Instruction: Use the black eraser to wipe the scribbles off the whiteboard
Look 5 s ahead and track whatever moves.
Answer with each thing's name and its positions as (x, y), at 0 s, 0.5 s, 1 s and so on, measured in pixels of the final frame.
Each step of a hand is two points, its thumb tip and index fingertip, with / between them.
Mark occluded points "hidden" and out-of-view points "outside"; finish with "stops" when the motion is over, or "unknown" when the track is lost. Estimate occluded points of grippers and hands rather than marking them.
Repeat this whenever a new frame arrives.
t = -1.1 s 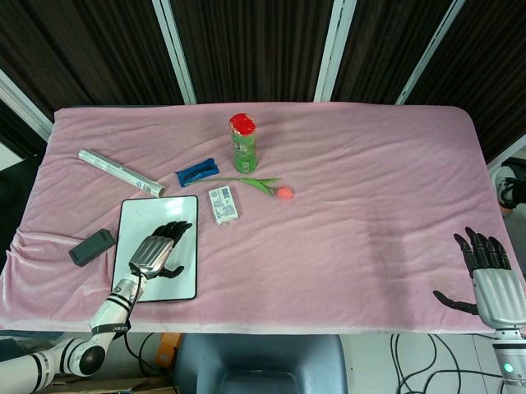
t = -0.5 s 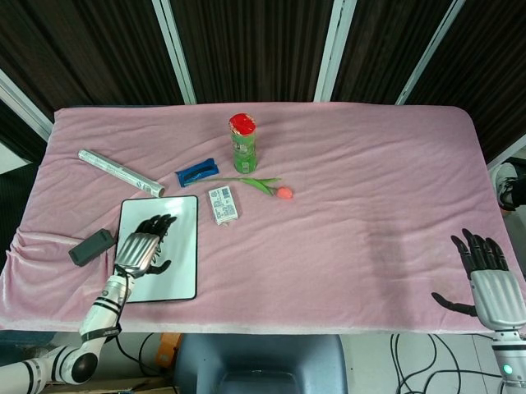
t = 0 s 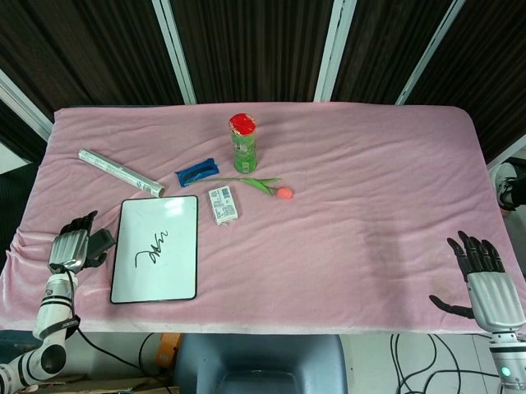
black eraser: (91, 247) (91, 247) (90, 245) (128, 249) (151, 258) (144, 251) (140, 246) (153, 244) (145, 231) (150, 235) (140, 238)
left robot hand: (106, 254)/(97, 211) (99, 256)/(95, 228) (97, 253)/(90, 230) (133, 259)/(130, 234) (154, 268)/(153, 242) (148, 261)/(145, 236) (145, 256)/(141, 231) (157, 254)/(155, 229) (150, 240)/(145, 218) (155, 244)/(151, 220) (144, 247)/(140, 223)

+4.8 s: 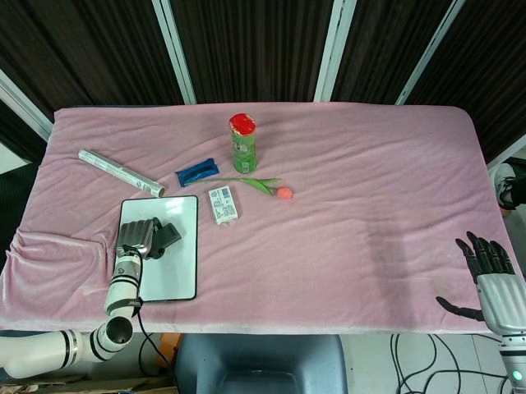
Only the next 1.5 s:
black eraser: (159, 240) (111, 233) (95, 243) (96, 243)
left robot hand: (164, 250)/(161, 226) (115, 243)/(109, 219) (102, 253)/(93, 226) (105, 250)/(95, 211)

